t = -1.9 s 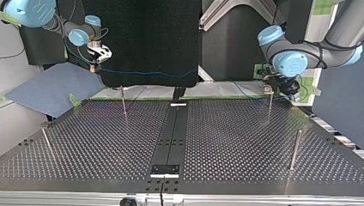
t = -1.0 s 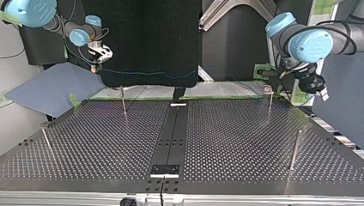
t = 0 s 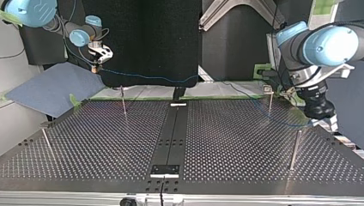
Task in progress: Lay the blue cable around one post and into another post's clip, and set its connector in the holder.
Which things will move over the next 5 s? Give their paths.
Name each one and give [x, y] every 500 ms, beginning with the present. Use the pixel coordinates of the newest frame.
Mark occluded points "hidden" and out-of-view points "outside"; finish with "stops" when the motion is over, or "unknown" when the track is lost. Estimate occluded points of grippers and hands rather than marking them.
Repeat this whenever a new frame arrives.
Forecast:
blue cable: [216, 83] [218, 87] [220, 92] [221, 95] [223, 97] stops
robot's left gripper: [324, 127] [326, 143] [323, 146] [304, 142] [293, 133] [287, 122] [271, 110] [273, 118] [280, 114] [283, 107] [297, 107]

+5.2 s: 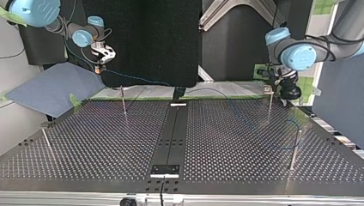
robot's left gripper: [293, 104] [287, 107] [292, 105] [293, 102] [305, 107] [310, 115] [305, 123] [306, 118] [300, 105] [299, 97] [302, 94]

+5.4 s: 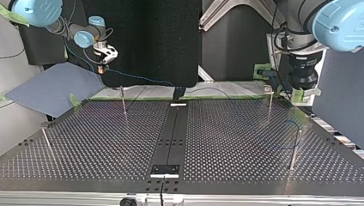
robot's left gripper: [301, 93] [296, 96] [266, 91] [246, 84] [226, 82] [197, 78] [168, 81] [147, 76] [155, 82] [160, 86] [156, 89]
robot's right gripper: [104, 69] [104, 69] [103, 69] [98, 71] [97, 74] [100, 72] [102, 71] [102, 69] [99, 66] [91, 71] [90, 73]

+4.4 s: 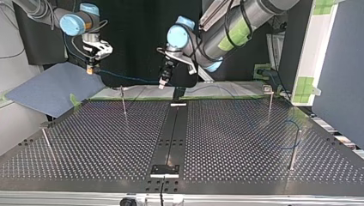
robot's left gripper: [161, 85] [155, 90] [164, 81] [160, 73] [164, 65] [174, 53] [177, 48] [171, 58] [169, 61] [165, 68] [163, 73]

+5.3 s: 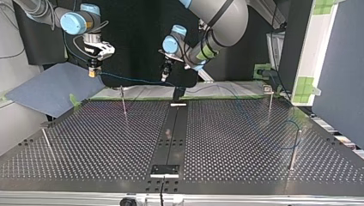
robot's left gripper: [163, 78] [166, 80] [166, 87] [170, 87] [169, 87] [170, 87] [169, 87] [169, 86] [168, 86] [166, 85] [159, 79]

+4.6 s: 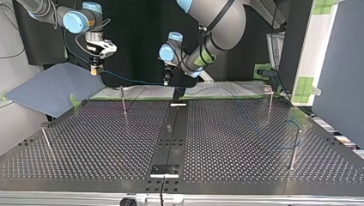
blue cable: [227, 94] [222, 95] [220, 94] [218, 94] [218, 95] [218, 95] [217, 95] [216, 95] [215, 95] stops
robot's left gripper: [165, 84] [158, 78] [155, 81] [155, 81] [149, 80] [149, 81] [147, 80] [147, 79] [144, 83] [148, 87] [146, 85]
robot's right gripper: [97, 71] [93, 70] [86, 69] [80, 68] [83, 68] [84, 77] [83, 80] [84, 77] [80, 81] [75, 81] [75, 81]

